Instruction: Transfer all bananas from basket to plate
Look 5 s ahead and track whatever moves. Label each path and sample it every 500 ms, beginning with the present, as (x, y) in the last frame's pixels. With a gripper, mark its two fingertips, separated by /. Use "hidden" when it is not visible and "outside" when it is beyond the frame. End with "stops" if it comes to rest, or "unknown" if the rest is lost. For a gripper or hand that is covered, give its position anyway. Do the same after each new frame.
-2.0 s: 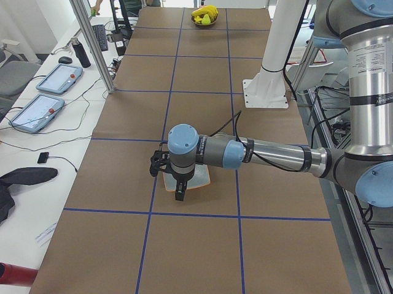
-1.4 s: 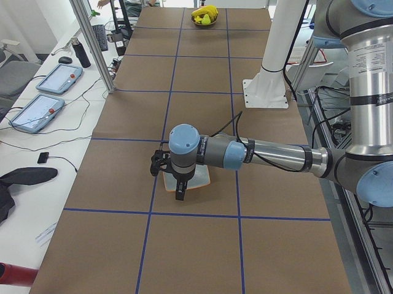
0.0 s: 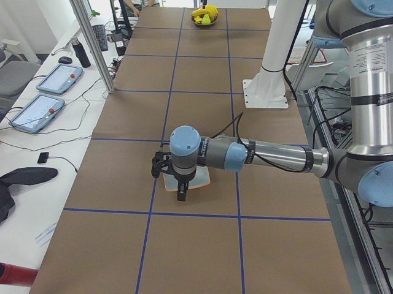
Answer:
robot's right gripper: (204, 9)/(202, 2) (201, 10)/(199, 3) (199, 12)/(197, 4) (199, 14)/(196, 7) (197, 16)/(194, 8) (198, 16)/(195, 9) (199, 16)/(195, 9) (199, 16)/(196, 9) (199, 16)/(196, 11) (198, 16)/(196, 12) (197, 13)/(194, 9)

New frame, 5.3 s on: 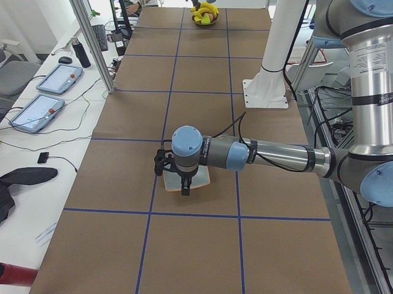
long yellow banana: (204, 7) (200, 12) (195, 18) (194, 30) (195, 43) (195, 55) (193, 58) stops
robot's left gripper: (186, 190)/(188, 168) (186, 187)/(188, 166) (179, 170)/(181, 149) (167, 140)/(171, 121) (168, 106)/(174, 89) (181, 78)/(188, 63) (191, 72)/(198, 58) (193, 70)/(201, 57) (195, 69)/(202, 56) (197, 68)/(204, 54) (198, 67)/(205, 54)
robot's right gripper: (198, 11)/(195, 7) (195, 11)/(193, 8) (187, 20)/(186, 17) (185, 43)/(183, 40) (186, 54)/(185, 51) (185, 57)/(184, 54) (184, 60)/(183, 57) stops

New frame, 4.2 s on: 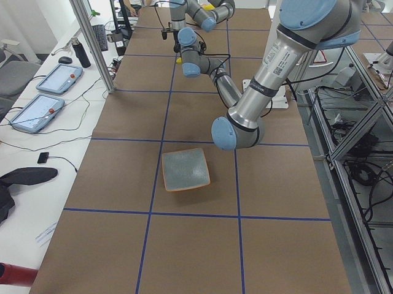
long yellow banana: (192, 59) (192, 59) (192, 60) (192, 61) (193, 63) (193, 65) (189, 81) (182, 109) (178, 140) (175, 170) (177, 172)
robot's left gripper: (196, 68)/(203, 55) (197, 67)/(204, 54) (199, 67)/(206, 54) (201, 66)/(205, 57) (202, 65)/(205, 58) (202, 65)/(205, 58) (202, 77)/(204, 70) (194, 108)/(196, 100) (189, 150)/(191, 142) (185, 171)/(186, 163) (186, 174)/(187, 166)
robot's right gripper: (184, 63)/(184, 60) (184, 63)/(184, 60) (184, 62)/(184, 60) (184, 63)/(184, 60) (185, 63)/(184, 60) (184, 61)/(183, 56) (183, 52)/(183, 48) (182, 46)/(183, 42) (182, 44)/(184, 39) stops

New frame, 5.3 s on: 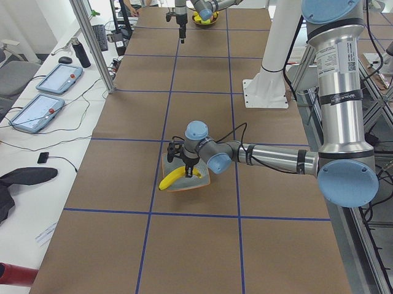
long yellow banana: (177, 174) (177, 173) (182, 173) (187, 173) (182, 171) (183, 171) stops
robot's left gripper: (187, 176)/(188, 169) (188, 176)/(188, 168) (188, 177)/(189, 167) (188, 173)/(190, 163) (188, 165)/(190, 154) (185, 155)/(187, 144) (183, 153)/(186, 142) (183, 151)/(186, 139) (186, 147)/(189, 135) (186, 150)/(189, 137) (185, 151)/(188, 137)
robot's right gripper: (183, 43)/(185, 38) (184, 43)/(185, 38) (183, 43)/(185, 38) (182, 41)/(184, 36) (181, 39)/(183, 34) (183, 30)/(185, 25) (192, 13)/(193, 8) (200, 5)/(200, 0) (204, 6)/(205, 1) (204, 10)/(204, 5) (205, 11)/(205, 6)

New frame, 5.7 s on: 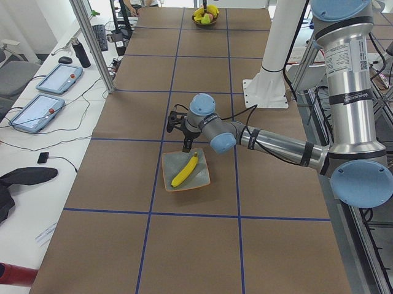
curved yellow banana: (204, 10) (202, 9) (200, 7) (194, 2) (189, 5) (189, 17) (192, 32) (193, 39) (193, 45) (193, 50) (194, 49)
robot's left gripper: (185, 150)/(188, 136) (185, 149)/(188, 135) (185, 149)/(188, 134) (184, 146)/(187, 132) (184, 134)/(185, 119) (177, 108)/(175, 93) (184, 84)/(180, 70) (190, 69)/(184, 54) (191, 63)/(185, 49) (189, 58)/(182, 44) (189, 57)/(182, 43)
robot's right gripper: (206, 12)/(206, 8) (205, 11)/(204, 9) (202, 9)/(202, 6) (198, 1)/outside (190, 4)/(190, 2) (187, 20)/(186, 19) (190, 35)/(189, 33) (193, 46)/(192, 45) (193, 52)/(193, 51) stops

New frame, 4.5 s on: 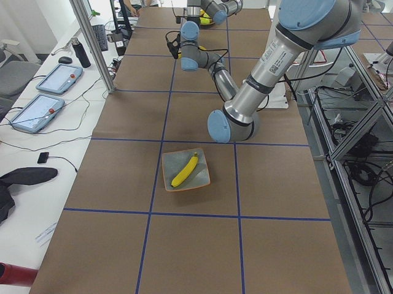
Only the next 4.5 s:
curved yellow banana: (193, 50) (194, 49) (195, 49) (196, 48) (198, 48) (200, 48) (199, 53) (199, 59) (196, 74) (189, 105)
robot's left gripper: (189, 58)/(182, 44) (189, 57)/(182, 43) (190, 57)/(183, 43) (191, 57)/(184, 44) (191, 57)/(184, 44) (191, 56)/(185, 45) (190, 54)/(186, 47) (190, 57)/(187, 51) (185, 83)/(182, 76) (180, 114)/(176, 108)
robot's right gripper: (194, 52)/(193, 51) (194, 51)/(193, 51) (194, 51)/(193, 50) (195, 50)/(194, 50) (197, 50)/(196, 50) (198, 49)/(197, 49) (198, 48)/(197, 48) (199, 41)/(197, 41) (194, 35)/(194, 35) (192, 35)/(193, 33)

